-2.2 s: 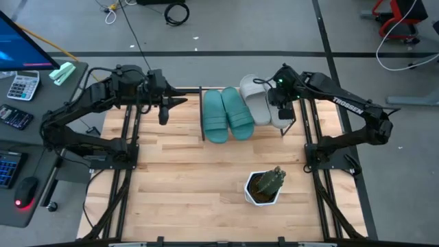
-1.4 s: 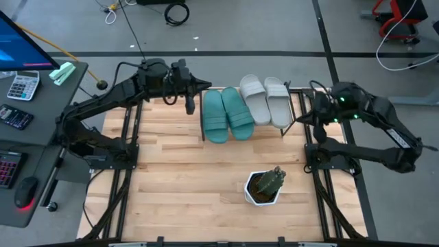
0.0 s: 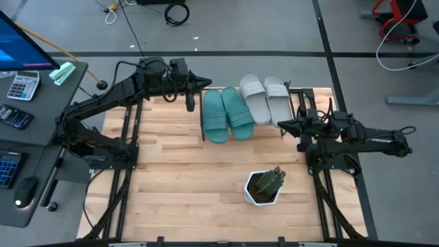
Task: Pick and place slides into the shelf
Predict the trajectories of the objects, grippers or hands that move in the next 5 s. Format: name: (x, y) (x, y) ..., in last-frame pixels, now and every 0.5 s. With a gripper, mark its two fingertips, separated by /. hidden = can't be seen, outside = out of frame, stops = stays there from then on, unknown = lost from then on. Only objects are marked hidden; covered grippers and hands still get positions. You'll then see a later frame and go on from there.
robot's left gripper: (211, 81)/(212, 82) (211, 82)/(212, 83) (211, 82)/(212, 82) (211, 82)/(212, 82) (211, 82)/(211, 83) (211, 83)/(211, 84) (211, 83)/(211, 83) (211, 83)/(211, 84) (211, 84)/(211, 84) (231, 93)/(231, 93) (250, 102)/(250, 102)
robot's right gripper: (278, 124)/(278, 124) (283, 124)/(283, 124) (284, 125)/(284, 125) (285, 125)/(285, 125) (283, 126)/(283, 126) (281, 131)/(281, 131) (276, 139)/(276, 139) (273, 146)/(273, 146) stops

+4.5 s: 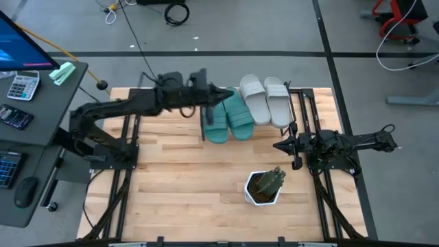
robot's left gripper: (231, 93)/(231, 93) (250, 102)/(250, 102) (203, 100)/(203, 100) (167, 105)/(167, 105) (161, 111)/(161, 111) (167, 117)/(167, 117) (174, 131)/(174, 131) (171, 132)/(171, 132) (165, 129)/(165, 129) (169, 139)/(169, 139) (171, 145)/(171, 146)

